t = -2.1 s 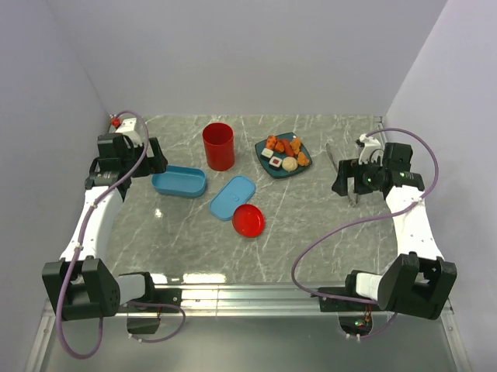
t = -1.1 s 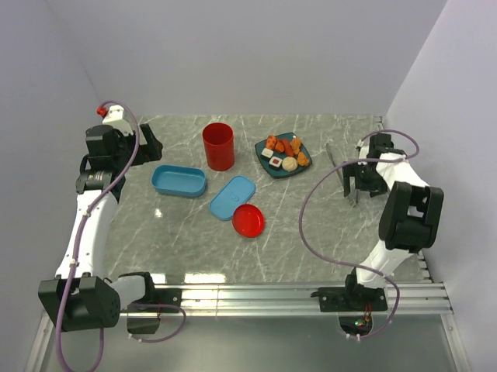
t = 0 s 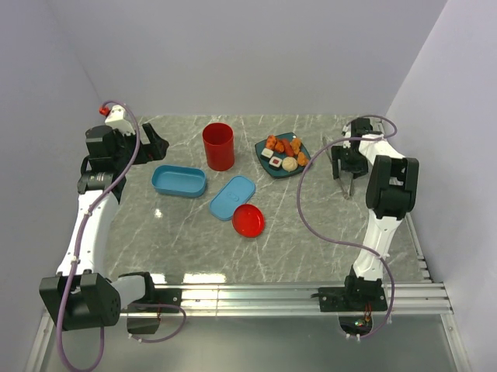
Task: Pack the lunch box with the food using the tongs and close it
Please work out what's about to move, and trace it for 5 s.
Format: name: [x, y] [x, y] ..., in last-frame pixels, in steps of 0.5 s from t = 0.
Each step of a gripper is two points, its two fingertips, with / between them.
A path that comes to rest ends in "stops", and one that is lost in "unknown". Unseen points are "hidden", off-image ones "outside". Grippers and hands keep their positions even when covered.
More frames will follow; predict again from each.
metal tongs: [342, 165] [342, 165] [343, 162] [343, 159] [342, 155] [336, 144] [324, 144] [325, 154] [323, 158] stops
robot's left gripper: [142, 146]/[167, 143] [143, 147]/[168, 143] [145, 147]/[169, 144] [145, 144]/[170, 142] [148, 144]/[172, 143] [158, 144]/[180, 147] stops
robot's right gripper: [335, 178]/[353, 178] [334, 176]/[353, 178] [335, 175]/[352, 177] [339, 175]/[352, 174] [341, 165]/[352, 165] [337, 154]/[347, 153] [321, 155]/[330, 151] [326, 163]/[335, 160] [324, 166]/[335, 163] [323, 169]/[334, 166] [323, 169]/[332, 167]

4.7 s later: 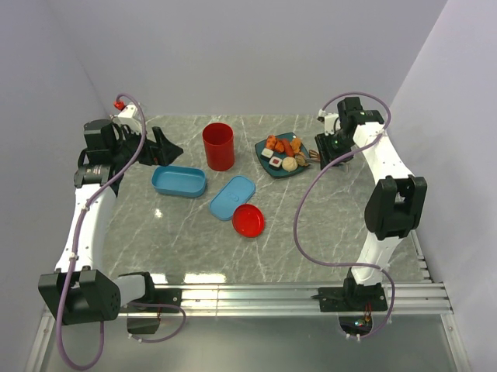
metal tongs: [320, 160] [320, 160] [321, 155] [319, 147] [312, 136] [285, 118] [255, 119] [242, 129] [267, 119] [311, 129] [318, 141]
golden fried nugget: [303, 159] [302, 159] [302, 154] [298, 144] [289, 130] [257, 109] [224, 113] [216, 130] hidden hidden hidden
robot's right gripper: [323, 170]/[334, 167] [323, 169]/[331, 167] [324, 165]/[332, 163] [323, 159]/[330, 157] [317, 147]/[324, 145] [291, 130]/[298, 128] [259, 131]/[264, 128] [250, 140]/[256, 137] [262, 131]/[273, 126] [319, 139]/[330, 139] [317, 150]/[329, 150]

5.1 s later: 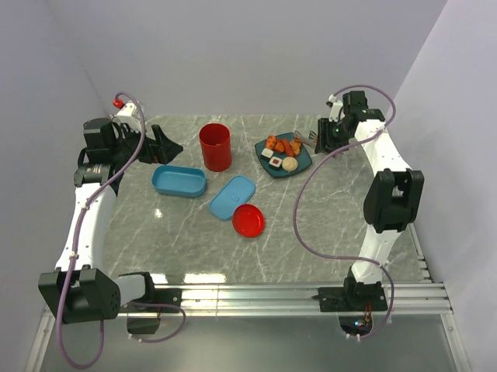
metal tongs: [318, 143] [313, 146] [312, 147] [315, 144] [296, 127] [262, 123] [270, 124] [293, 125] [309, 132] [312, 143] [311, 150]
golden fried chicken wing: [296, 145] [295, 146] [295, 146] [298, 141] [270, 122] [233, 118] hidden hidden hidden hidden hidden
robot's left gripper: [161, 144]/[182, 147] [161, 144]/[182, 147] [160, 144]/[181, 147] [161, 144]/[182, 147] [155, 144]/[177, 144] stops
robot's right gripper: [316, 152]/[328, 152] [313, 155]/[324, 155] [311, 155]/[321, 156] [315, 152]/[322, 152] [305, 137]/[311, 136] [263, 136]/[268, 133] [244, 139]/[251, 134] [259, 135]/[269, 131] [312, 144]/[321, 143] [313, 156]/[323, 155] [313, 160]/[323, 159]

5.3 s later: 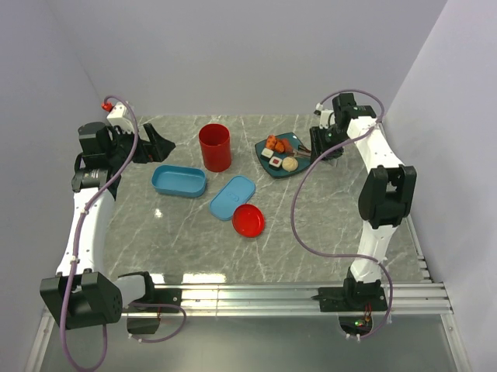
metal tongs: [310, 152] [308, 151] [310, 150] [310, 150] [309, 148] [294, 134] [265, 129] [243, 131] [240, 130] [257, 121] [273, 132]
red sausage: [288, 147] [288, 147] [294, 146] [294, 146] [293, 144] [270, 124] [235, 118] [213, 126] [214, 137] hidden hidden
robot's right gripper: [311, 163]/[321, 162] [309, 160]/[318, 159] [312, 162]/[320, 160] [311, 161]/[318, 159] [311, 157]/[317, 155] [301, 145]/[307, 144] [262, 137]/[267, 134] [248, 143]/[253, 140] [245, 143]/[254, 137] [267, 128]/[279, 123] [302, 148]/[315, 146]

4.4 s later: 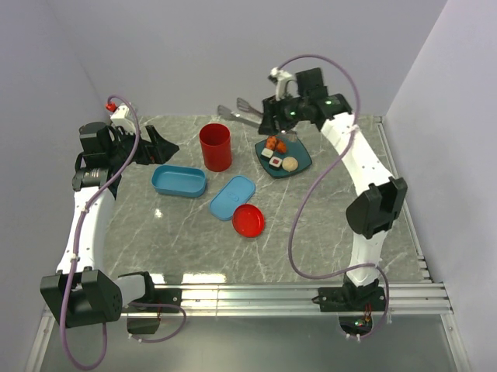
metal tongs: [255, 120] [271, 131] [287, 142] [299, 150] [296, 150] [296, 148] [280, 142] [261, 134] [242, 129] [255, 127] [270, 129]
small orange-brown food piece: [281, 146] [281, 146] [281, 146] [281, 146] [280, 145] [284, 144] [265, 135] [240, 125] [217, 119] [217, 132] [217, 140]
robot's right gripper: [259, 132]/[271, 126] [302, 145]/[315, 143] [304, 156]/[317, 154] [301, 160]/[313, 159] [296, 159]/[307, 157] [300, 157]/[308, 155] [299, 147]/[306, 145] [269, 132]/[275, 129] [247, 139]/[253, 135] [243, 143]/[254, 136] [285, 132]/[298, 131]

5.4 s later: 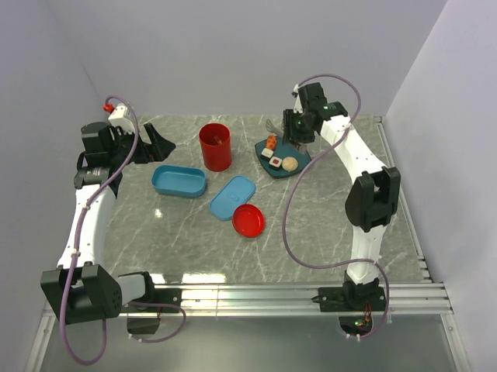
metal tongs: [289, 136] [286, 146] [285, 148] [282, 150] [279, 150] [282, 149] [291, 148] [297, 141] [296, 138] [287, 127] [255, 130]
bright orange food piece: [271, 143] [271, 143] [271, 143] [272, 142] [270, 142] [272, 141] [280, 141] [285, 138] [281, 135] [265, 120] [231, 123]
robot's right gripper: [284, 143]/[296, 143] [283, 153]/[294, 154] [280, 156]/[292, 157] [279, 158]/[290, 159] [276, 159]/[288, 159] [281, 159]/[289, 159] [289, 155]/[297, 155] [296, 148]/[303, 148] [296, 147]/[304, 146] [290, 137]/[297, 136] [261, 139]/[267, 138]

